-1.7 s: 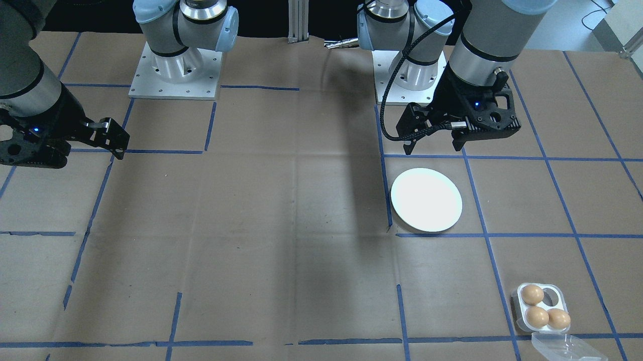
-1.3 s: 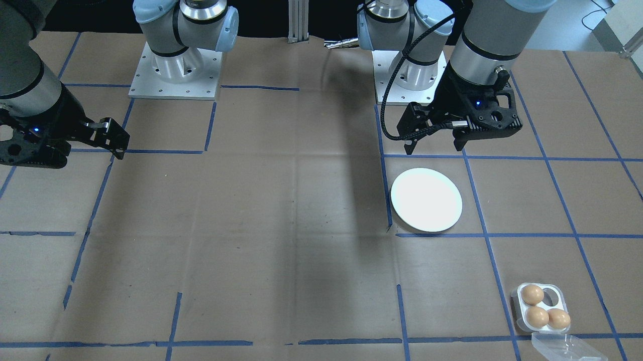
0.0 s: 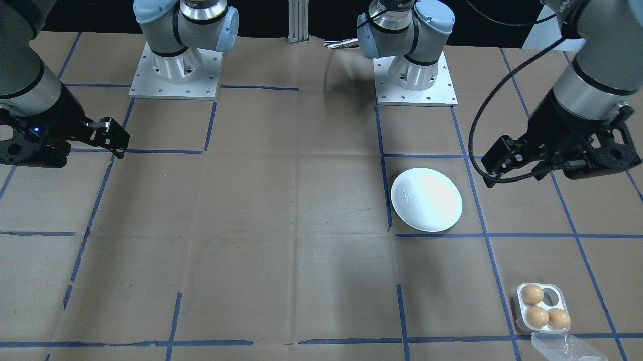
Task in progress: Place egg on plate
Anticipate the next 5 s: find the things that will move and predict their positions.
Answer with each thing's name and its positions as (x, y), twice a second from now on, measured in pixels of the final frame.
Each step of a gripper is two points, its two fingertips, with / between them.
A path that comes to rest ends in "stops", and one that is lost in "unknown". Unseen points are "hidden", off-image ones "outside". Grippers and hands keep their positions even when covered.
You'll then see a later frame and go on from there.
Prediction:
robot's left gripper: (535, 177)/(490, 183) (585, 205)/(540, 213) (617, 235)/(572, 238) (606, 272)/(564, 273) (568, 284)/(530, 283) (554, 290)/(517, 289) (548, 291)/(516, 290) (546, 292)/(520, 291) (544, 292)/(523, 292) (541, 292)/(529, 292) (535, 291)/(535, 291)

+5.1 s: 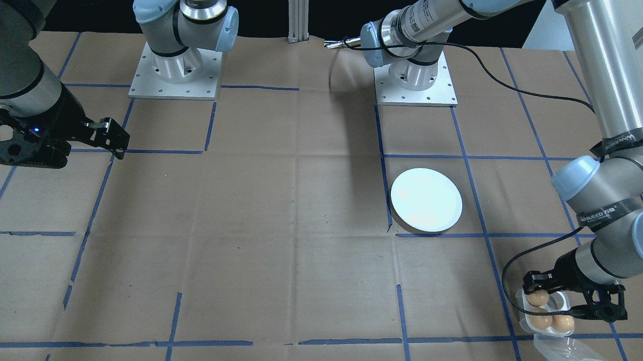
brown egg: (537, 298) (516, 274) (494, 250) (468, 230) (437, 217) (418, 210) (419, 215) (420, 219) stops
robot's left gripper: (536, 291)/(536, 291) (545, 281)/(545, 281) (525, 249)/(525, 249) (455, 222)/(455, 222) (422, 207)/(421, 207) (435, 199)/(402, 204) (450, 196)/(414, 200) (502, 200)/(461, 205) (578, 230)/(532, 229) (615, 268)/(565, 254) (625, 305)/(577, 277)

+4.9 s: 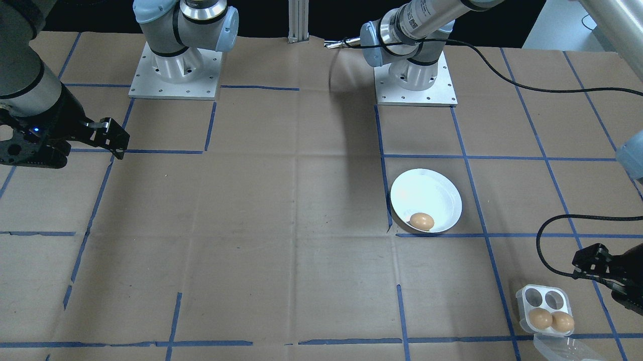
robot's left gripper: (626, 301)/(578, 275) (606, 316)/(567, 282) (584, 330)/(550, 296) (588, 339)/(553, 305) (582, 337)/(550, 304) (583, 335)/(551, 302) (583, 336)/(553, 301) (578, 336)/(551, 301) (577, 334)/(554, 304) (574, 331)/(554, 306) (569, 327)/(556, 310)

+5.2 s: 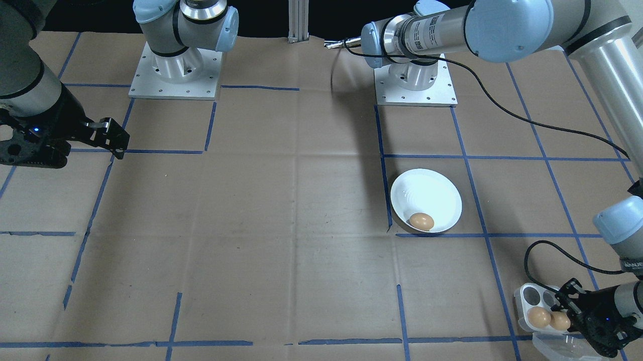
brown egg: (561, 321) (561, 320) (549, 288) (535, 250) (520, 212) (494, 211) (466, 213) (440, 215) (443, 216) stops
robot's left gripper: (569, 325)/(557, 311) (569, 323)/(560, 312) (578, 318)/(570, 308) (582, 287)/(574, 278) (532, 217)/(524, 209) (473, 187)/(466, 181) (460, 202)/(433, 180) (464, 208)/(435, 186) (502, 220)/(465, 196) (551, 239)/(506, 222) (586, 259)/(540, 256)

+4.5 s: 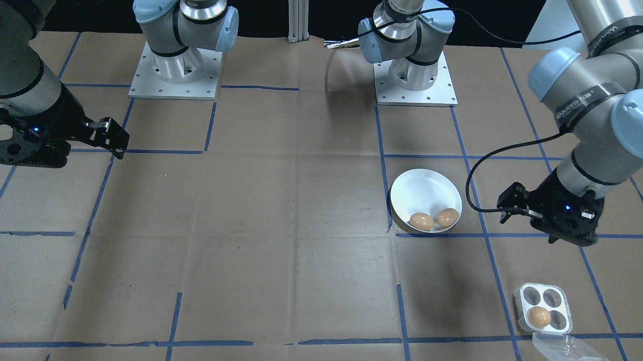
brown egg: (539, 317) (539, 317) (539, 317) (539, 317) (539, 317) (540, 318) (541, 318) (543, 317) (548, 310) (553, 303) (520, 256)
robot's left gripper: (550, 239)/(505, 221) (585, 259)/(540, 256) (601, 299)/(557, 300) (568, 317)/(529, 319) (561, 320)/(523, 321) (555, 319)/(526, 320) (549, 318)/(529, 318) (544, 317)/(533, 317) (540, 316)/(540, 316) (549, 308)/(549, 308) (540, 256)/(540, 256)

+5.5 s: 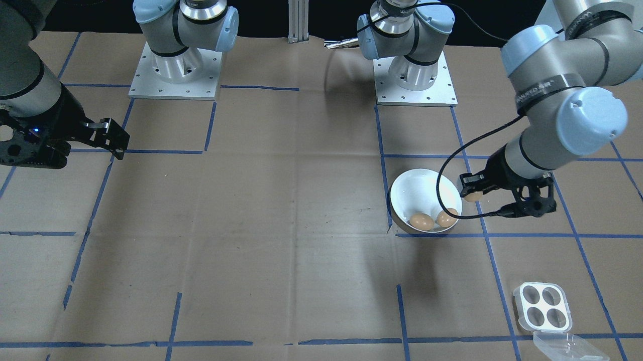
brown egg: (472, 194) (439, 198) (432, 201) (430, 205) stops
robot's left gripper: (472, 194)/(472, 194) (436, 194)/(436, 194) (435, 208)/(428, 209) (451, 200)/(417, 205) (466, 188)/(429, 194) (479, 152)/(439, 158) (470, 127)/(426, 132) (449, 122)/(404, 127) (448, 126)/(403, 131) (452, 139)/(406, 144) (455, 144)/(408, 149)

